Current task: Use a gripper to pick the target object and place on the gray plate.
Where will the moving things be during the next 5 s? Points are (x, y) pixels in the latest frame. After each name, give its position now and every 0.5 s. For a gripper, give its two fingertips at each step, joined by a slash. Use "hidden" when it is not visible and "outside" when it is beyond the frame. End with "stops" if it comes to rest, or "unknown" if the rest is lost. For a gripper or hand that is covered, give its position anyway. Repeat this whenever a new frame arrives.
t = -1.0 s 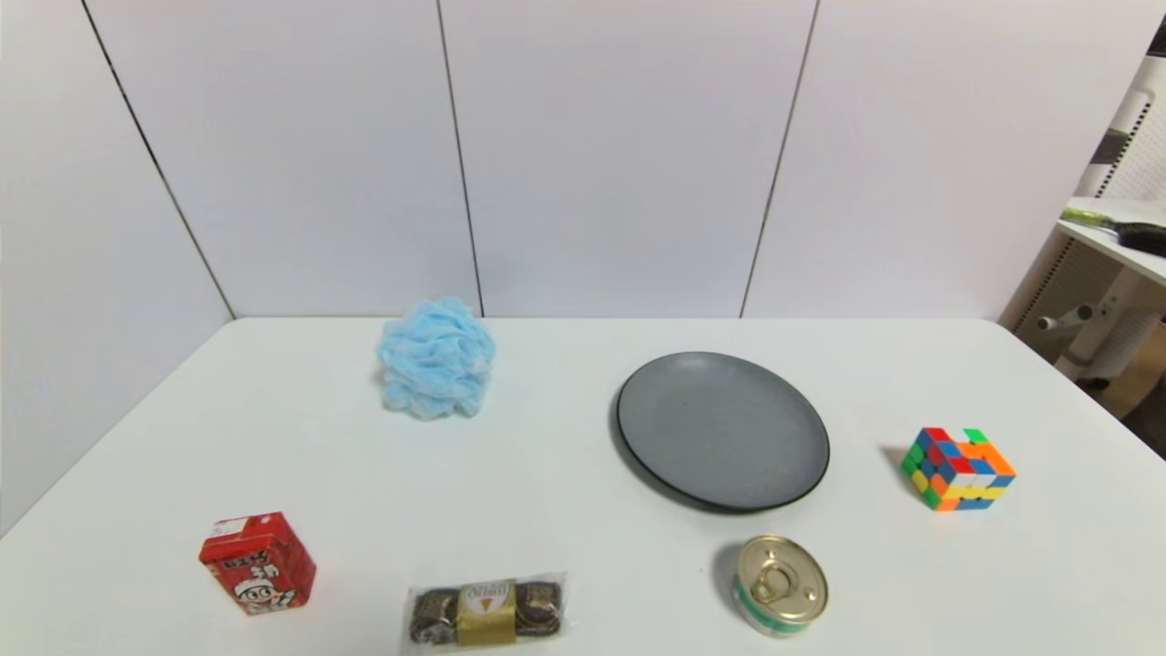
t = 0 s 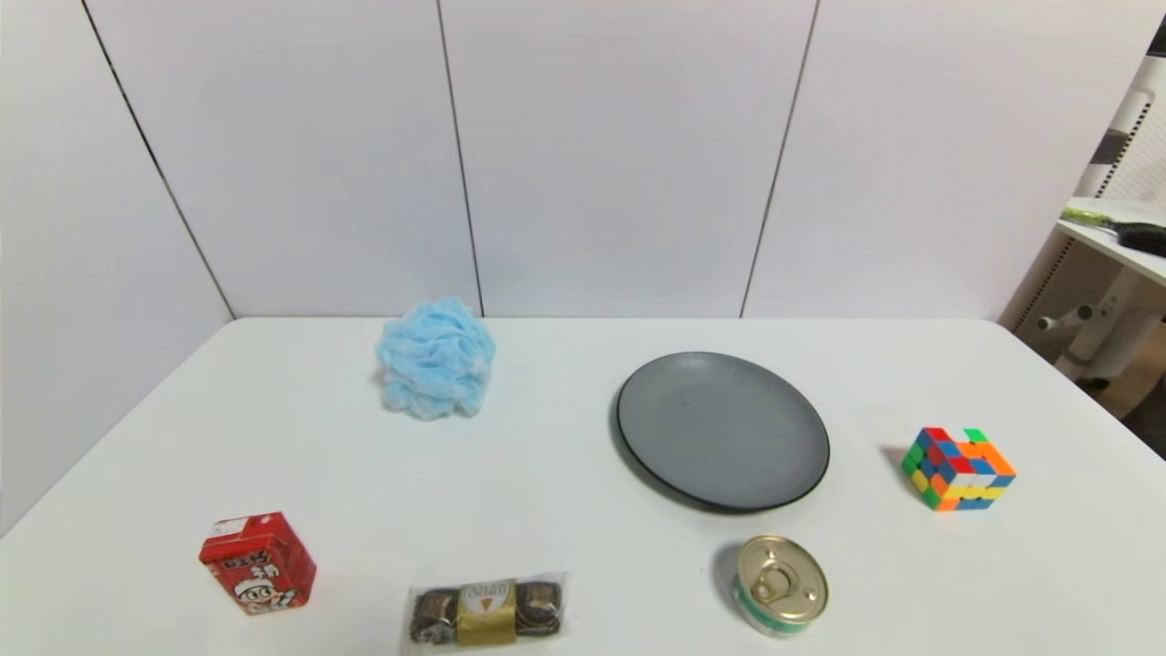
light blue bath pouf: (435, 359) (435, 359) (435, 359) (435, 359) (435, 359) (435, 360) (435, 362) (434, 364) (439, 362) (506, 322) (603, 300)
black two-finger gripper: outside outside outside (241, 329)/(138, 275) (411, 308)/(346, 263) (470, 336)/(419, 294) (475, 357)/(426, 311) (474, 366)/(436, 328) (473, 357)/(453, 336) (540, 312)/(520, 295) (637, 291)/(616, 274)

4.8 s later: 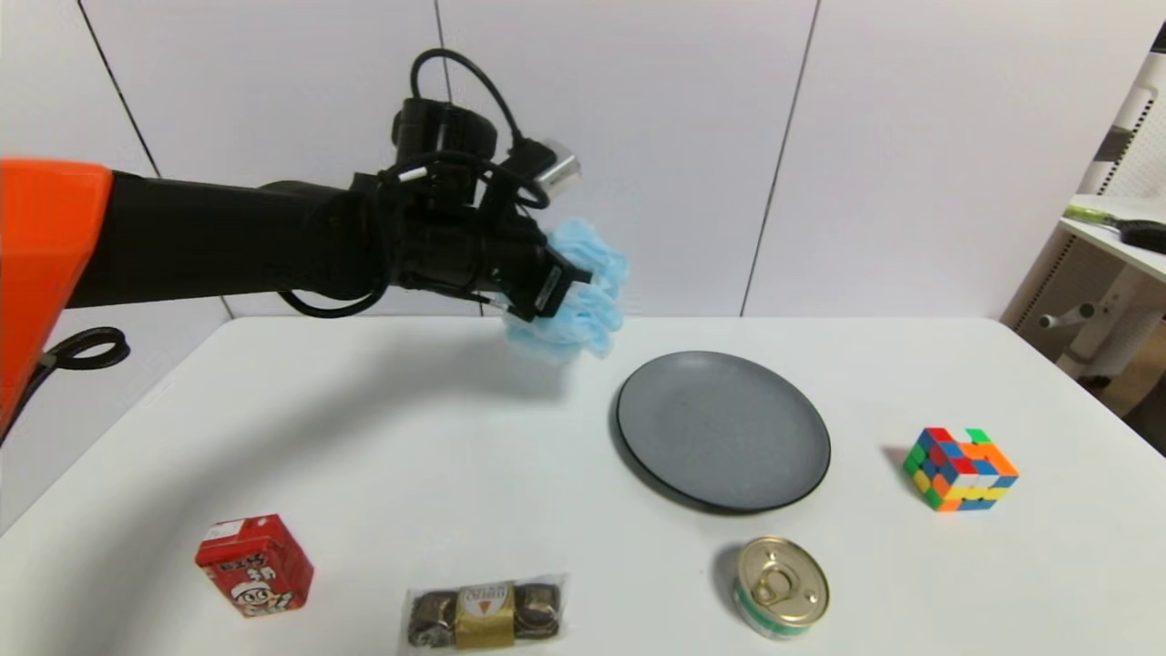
light blue bath pouf: (563, 290) (662, 315) (689, 344) (711, 374) (727, 395) stops
black two-finger gripper: (598, 281)/(576, 264) (697, 306)/(677, 290) (726, 337)/(697, 309) (749, 367)/(711, 327) (738, 392)/(691, 338) (630, 400)/(574, 326) (461, 451)/(396, 368) (203, 566)/(126, 490) outside outside outside

